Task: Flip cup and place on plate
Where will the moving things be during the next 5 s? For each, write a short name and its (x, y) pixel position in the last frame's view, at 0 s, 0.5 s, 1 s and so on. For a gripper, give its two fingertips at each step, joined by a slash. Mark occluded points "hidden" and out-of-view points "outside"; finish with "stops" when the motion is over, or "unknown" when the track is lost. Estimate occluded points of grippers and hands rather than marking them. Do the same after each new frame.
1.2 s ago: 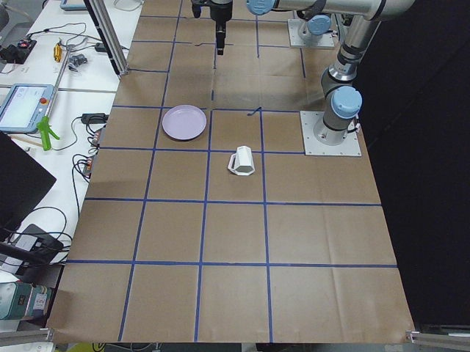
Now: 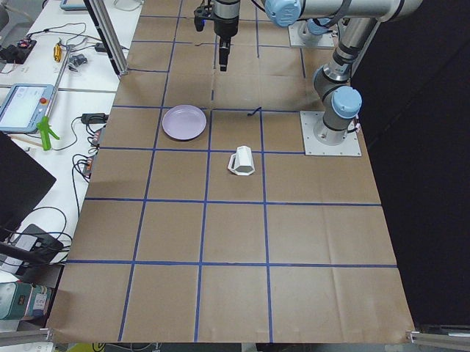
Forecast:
black robot gripper: (223, 71)/(223, 66) (232, 101)/(231, 95) (242, 145)/(243, 139) (242, 156)/(244, 148) (240, 163)/(243, 152) (239, 169)/(242, 155) (238, 165)/(242, 154) (238, 162)/(242, 153) (236, 156)/(240, 150) (226, 137)/(228, 133) (211, 125)/(214, 121)

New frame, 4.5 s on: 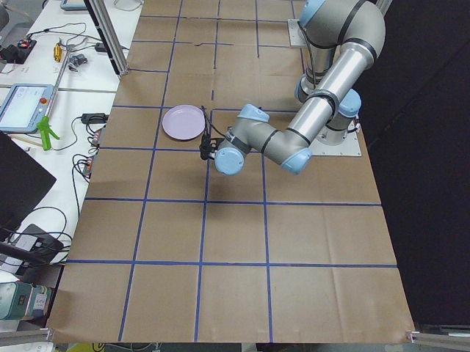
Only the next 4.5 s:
black robot gripper: (227, 138)/(229, 134) (213, 126)/(215, 122) (198, 114)/(200, 110) (191, 108)/(193, 104) (191, 108)/(194, 105) (191, 108)/(196, 103) (191, 101)/(200, 91) (196, 83)/(205, 68) (204, 72)/(211, 57) (212, 60)/(217, 45)

